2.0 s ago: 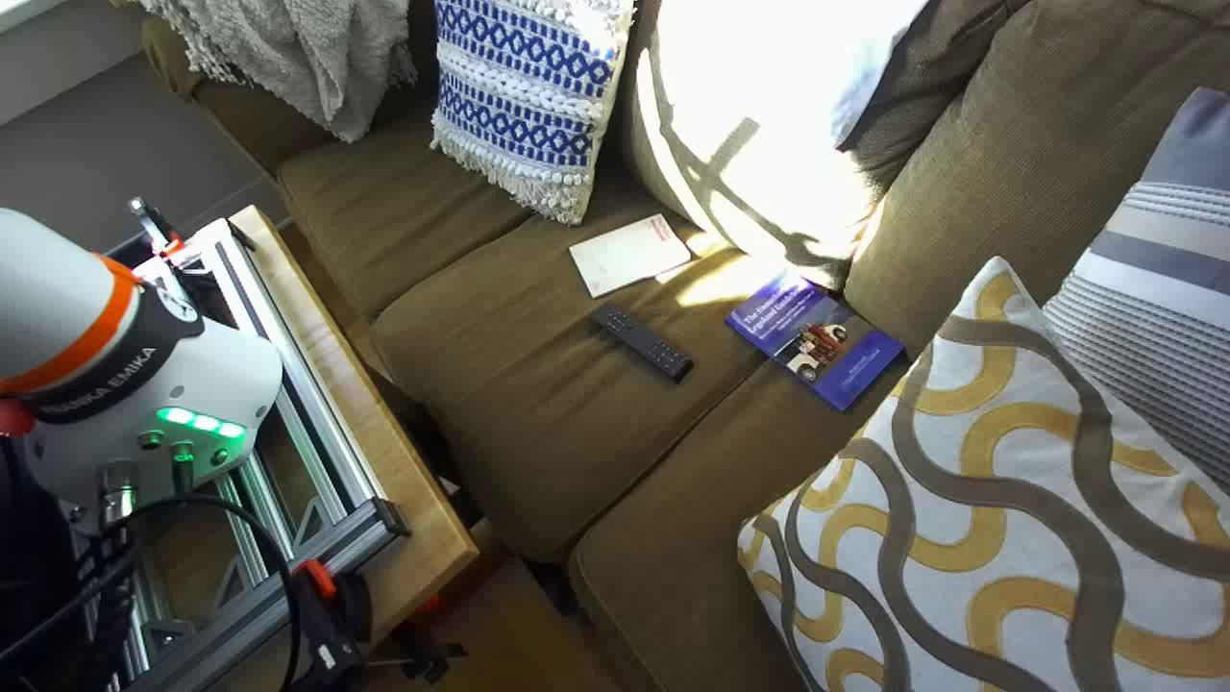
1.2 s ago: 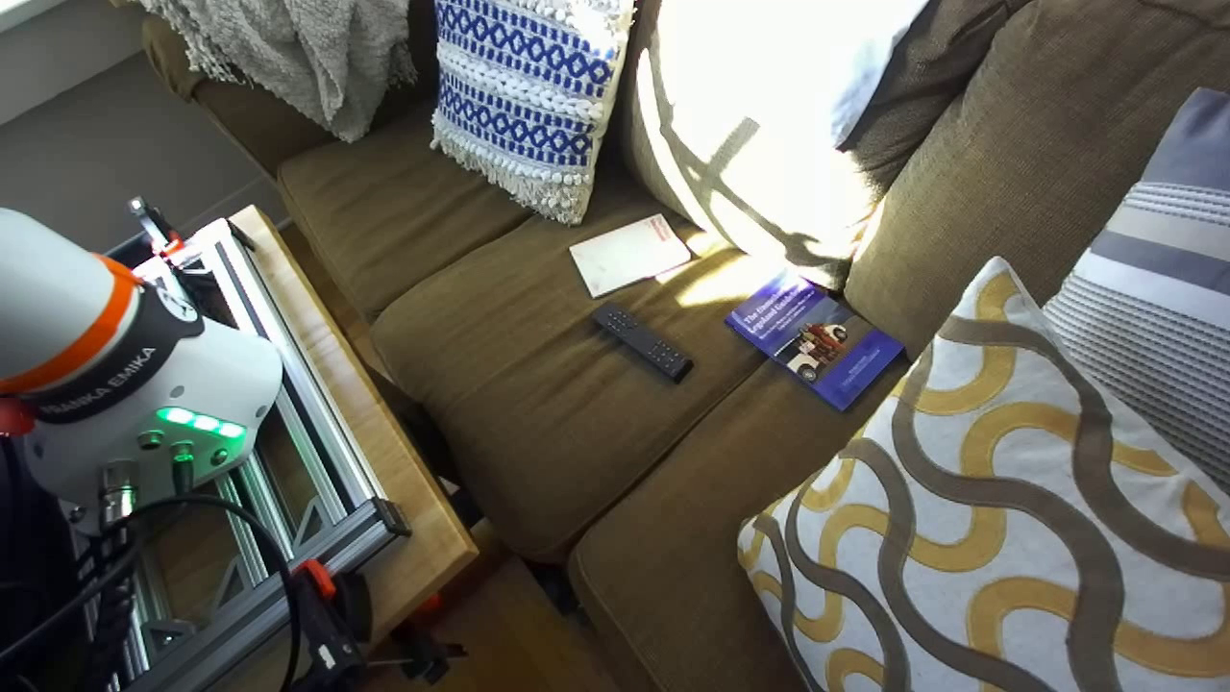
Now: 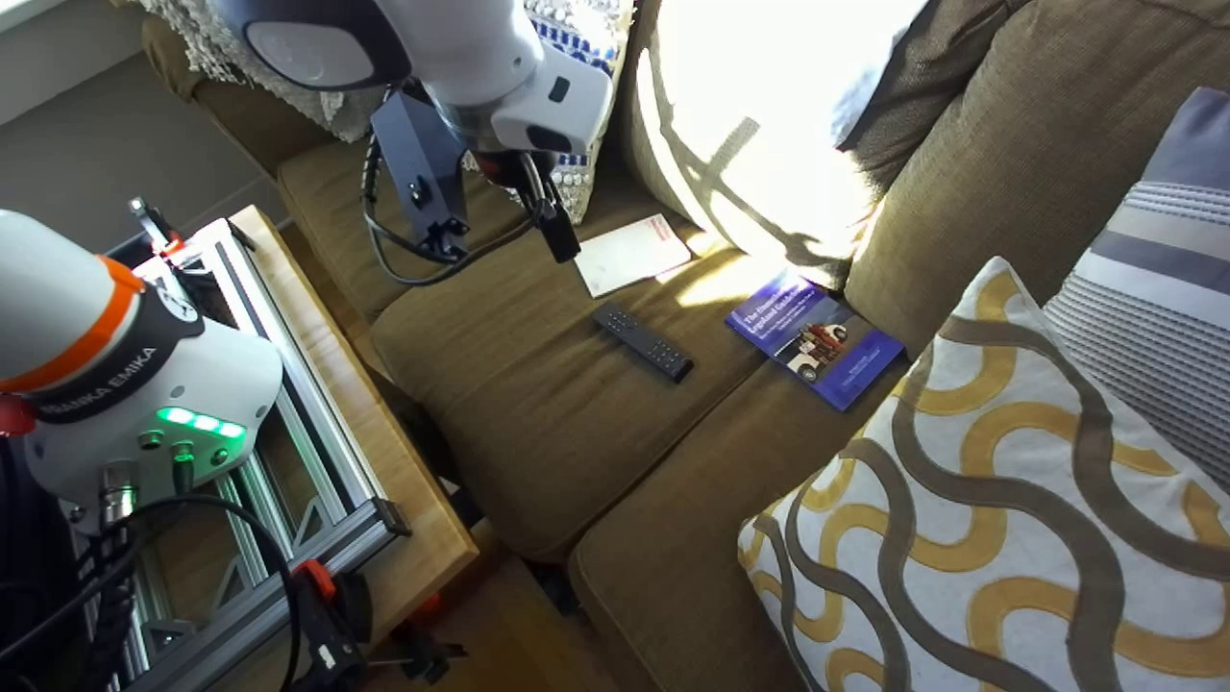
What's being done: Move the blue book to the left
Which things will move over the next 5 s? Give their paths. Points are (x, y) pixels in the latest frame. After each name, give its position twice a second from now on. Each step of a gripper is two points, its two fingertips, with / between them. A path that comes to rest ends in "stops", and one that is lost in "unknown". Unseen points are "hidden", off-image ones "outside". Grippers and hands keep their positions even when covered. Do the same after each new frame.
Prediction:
gripper: (566, 254)/(535, 197) (574, 272)/(548, 211) (579, 316)/(563, 254) (629, 361)/(623, 296) (673, 378)/(672, 317) (684, 379)/(684, 320) (690, 376)/(690, 317) (711, 372)/(716, 315) (733, 367)/(739, 313) (755, 370)/(766, 317) (761, 350)/(778, 299)

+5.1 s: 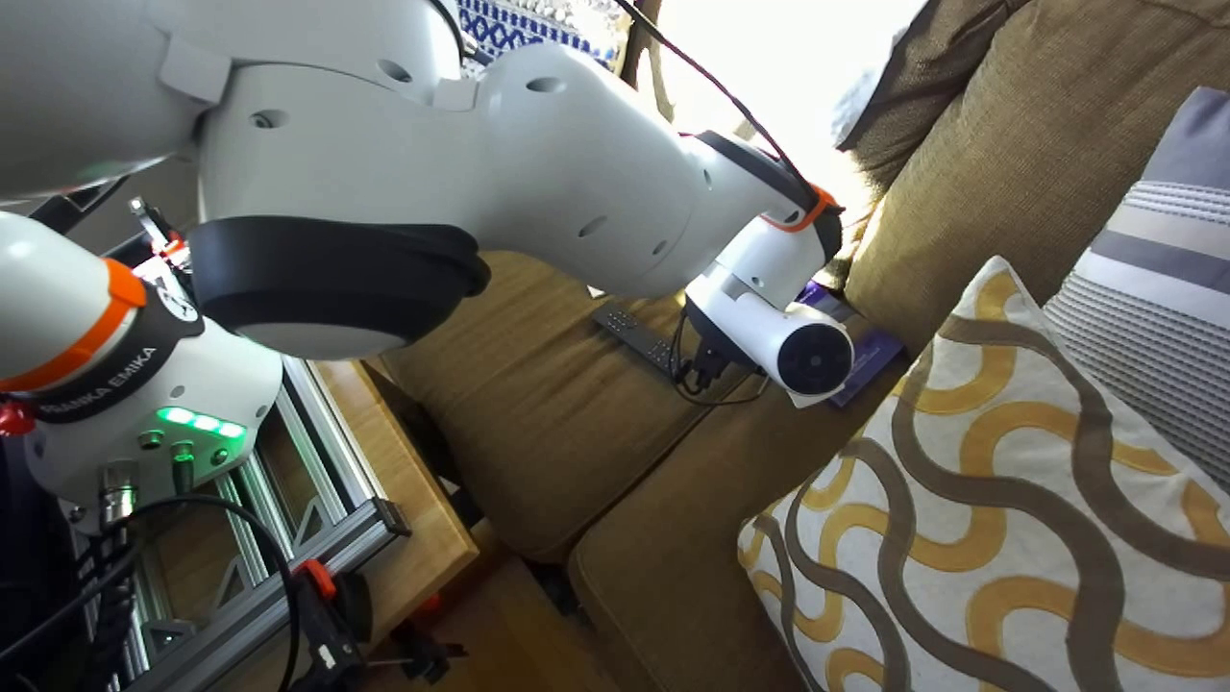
blue book: (815, 338) (815, 338) (816, 337) (818, 335) hidden hidden (775, 309) (750, 284) (709, 238) (656, 195) (622, 198)
gripper: (761, 350)/(778, 299) (759, 356)/(775, 310) (761, 352)/(767, 334) (767, 348)/(769, 340) (768, 342)/(770, 336) (760, 342)/(762, 335) (735, 315)/(736, 308) (700, 290)/(699, 283) (671, 255)/(669, 248) (623, 216)/(621, 209) (592, 225)/(590, 220)

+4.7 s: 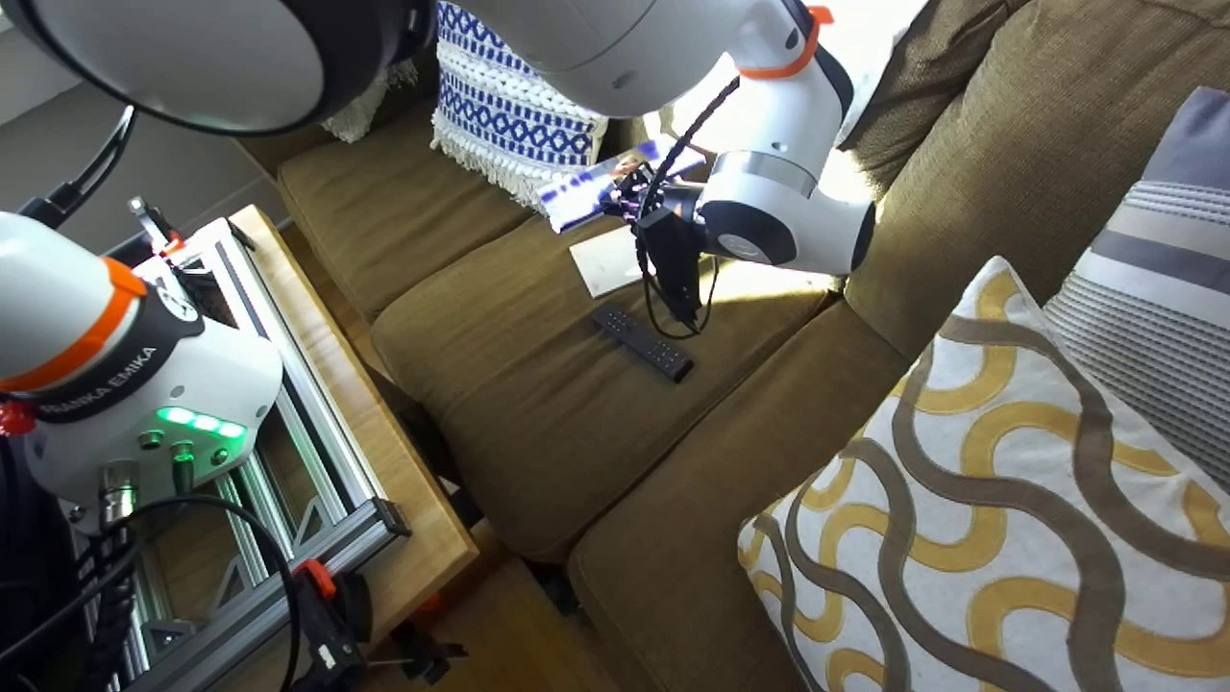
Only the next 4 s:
blue book: (630, 179) (614, 216) (627, 231) (646, 240) stops
gripper: (606, 211)/(603, 205) (587, 246)/(585, 240) (611, 267)/(608, 262) (630, 277)/(628, 272) (633, 282)/(630, 277) (635, 283)/(632, 276) (658, 287)/(645, 253) (685, 282)/(666, 228) (694, 272)/(673, 210)

